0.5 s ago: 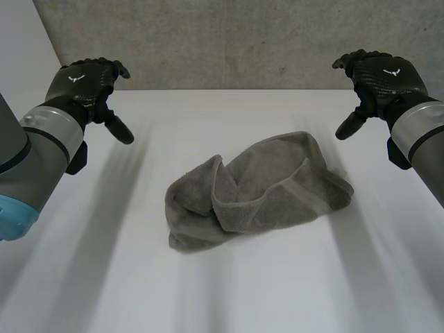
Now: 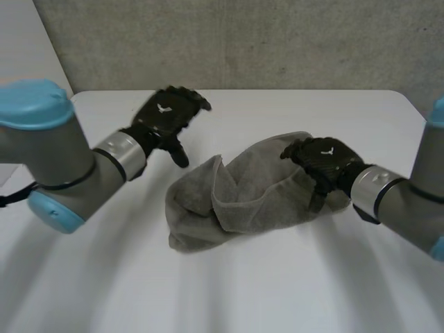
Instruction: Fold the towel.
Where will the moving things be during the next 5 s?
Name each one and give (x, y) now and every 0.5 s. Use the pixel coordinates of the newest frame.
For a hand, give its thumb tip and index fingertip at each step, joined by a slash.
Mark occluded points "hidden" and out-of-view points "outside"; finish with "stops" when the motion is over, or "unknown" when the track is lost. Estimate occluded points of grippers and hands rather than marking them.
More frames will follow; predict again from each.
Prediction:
gray towel: (255, 192) (255, 195) (255, 199) (252, 197) (238, 179) (232, 156) (221, 182) (220, 182) (222, 185) (223, 187) (222, 189)
left robot hand: (184, 164)/(209, 108) (186, 181)/(209, 136) (187, 197)/(209, 164) (186, 197)/(205, 174) (173, 135)/(185, 115) (136, 163)/(148, 139) (130, 222)/(142, 202) (126, 231)/(145, 180) (143, 230)/(166, 185) (159, 230)/(186, 189) (151, 228)/(175, 194)
right robot hand: (314, 210)/(282, 157) (305, 223)/(276, 184) (297, 236)/(270, 210) (291, 230)/(268, 215) (297, 146)/(278, 129) (298, 171)/(280, 150) (312, 220)/(298, 201) (342, 196)/(332, 182) (342, 197)/(332, 183) stops

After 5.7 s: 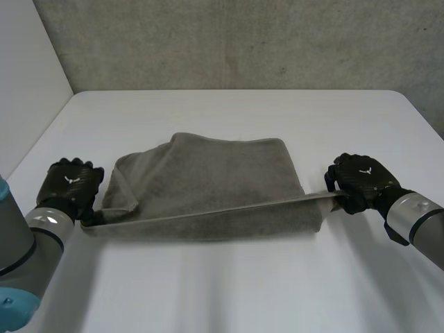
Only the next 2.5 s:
gray towel: (213, 189) (203, 194) (203, 194) (207, 192) (212, 189) (198, 159)
left robot hand: (89, 221)/(95, 203) (61, 210)/(59, 159) (97, 238)/(117, 181) (94, 225)/(111, 187) (81, 202)/(90, 189) (103, 132)/(109, 121)
right robot hand: (341, 202)/(331, 189) (341, 202)/(331, 189) (341, 202)/(331, 189) (338, 205)/(326, 193) (334, 209)/(321, 197) (321, 117)/(308, 105)

